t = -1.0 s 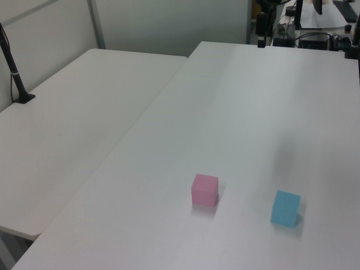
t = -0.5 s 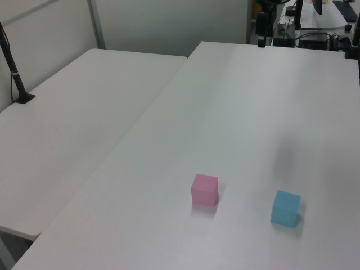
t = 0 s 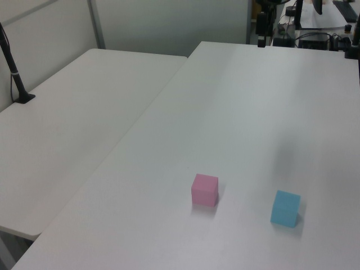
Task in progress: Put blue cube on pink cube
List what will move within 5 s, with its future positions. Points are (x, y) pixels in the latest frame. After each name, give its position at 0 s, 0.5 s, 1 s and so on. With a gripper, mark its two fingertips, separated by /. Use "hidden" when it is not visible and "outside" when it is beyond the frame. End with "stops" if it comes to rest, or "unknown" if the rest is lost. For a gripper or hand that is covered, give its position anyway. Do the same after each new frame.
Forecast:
blue cube: (286, 209) (286, 209) (286, 209) (286, 209) (286, 209) (286, 209) (286, 209) (285, 209) (284, 201) (285, 160) (270, 141)
gripper: (269, 37)/(262, 48) (265, 45)/(258, 57) (272, 74)/(266, 90) (297, 112)/(294, 133) (297, 155)/(289, 177) (294, 183)/(286, 207) (296, 196)/(288, 221) (290, 205)/(285, 221) (289, 200)/(285, 216) (289, 156)/(284, 172) (282, 137)/(277, 152)

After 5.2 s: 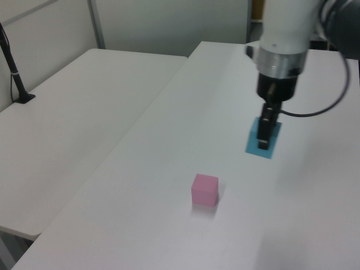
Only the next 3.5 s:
blue cube: (264, 138) (221, 144) (209, 165) (208, 171) (205, 173) stops
gripper: (271, 135)/(265, 149) (226, 139)/(219, 152) (215, 159)/(209, 173) (214, 166)/(209, 180) (211, 168)/(206, 182) (209, 168)/(204, 182) (211, 166)/(203, 186) (217, 133)/(209, 153)

